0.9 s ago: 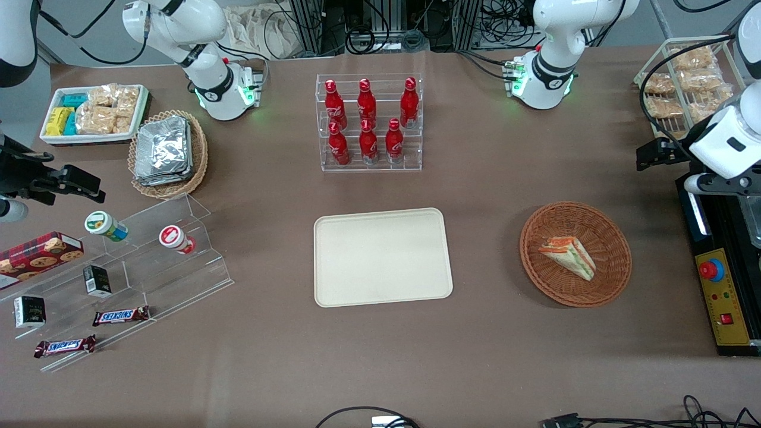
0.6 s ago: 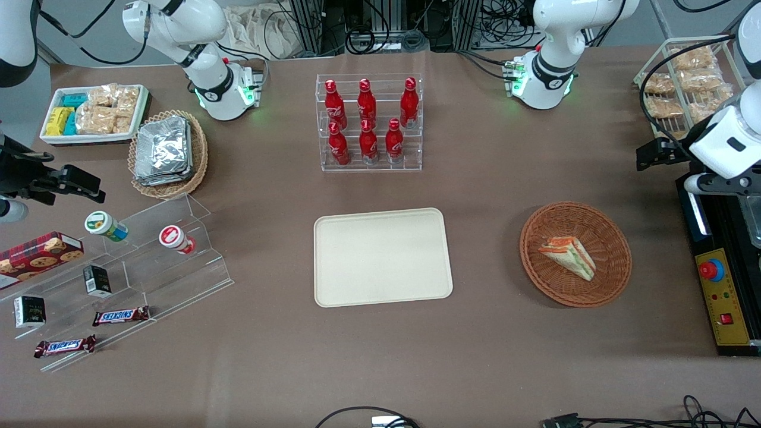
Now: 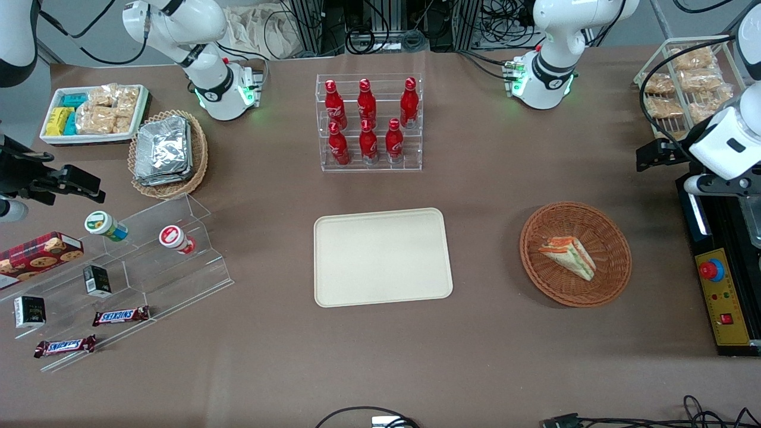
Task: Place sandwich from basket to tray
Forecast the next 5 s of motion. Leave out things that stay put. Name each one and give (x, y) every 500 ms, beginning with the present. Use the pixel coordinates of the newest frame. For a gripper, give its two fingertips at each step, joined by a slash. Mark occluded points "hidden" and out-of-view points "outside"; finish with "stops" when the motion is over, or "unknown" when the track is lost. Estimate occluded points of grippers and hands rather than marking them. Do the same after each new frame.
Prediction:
wrapped triangular sandwich: (570, 256) (570, 256) (570, 256) (570, 256) (570, 256) (570, 256) (570, 256) (570, 256) (570, 250) (550, 244) (506, 242)
gripper: (640, 167)/(689, 168) (638, 172)/(685, 169) (612, 203)/(649, 188) (591, 240)/(621, 219) (578, 260)/(601, 235) (569, 266)/(590, 242) (561, 267)/(581, 243) (561, 261)/(572, 248) (569, 253)/(574, 248) (555, 243)/(561, 239) (491, 236)/(498, 235)

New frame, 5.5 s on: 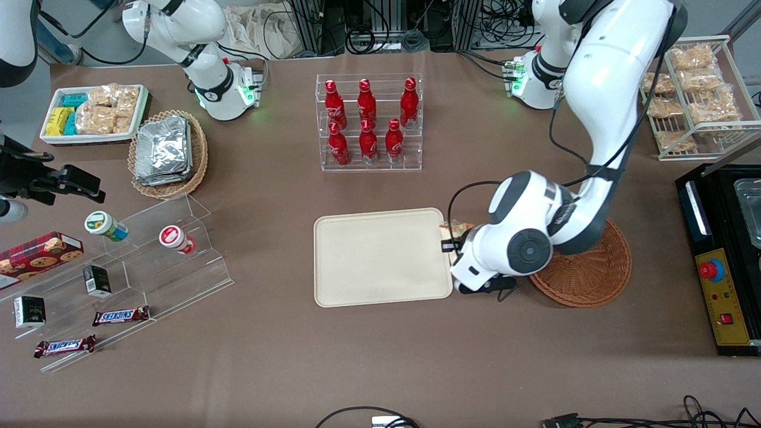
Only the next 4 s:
wrapped triangular sandwich: (460, 243) (437, 245) (426, 246) stops
gripper: (455, 243)/(461, 243) (431, 245)/(437, 245) (422, 240)/(428, 240) (418, 246)/(444, 247) (469, 250)/(506, 246) (567, 209)/(613, 204) (616, 181)/(664, 178) (629, 170)/(677, 169) (631, 165)/(680, 165)

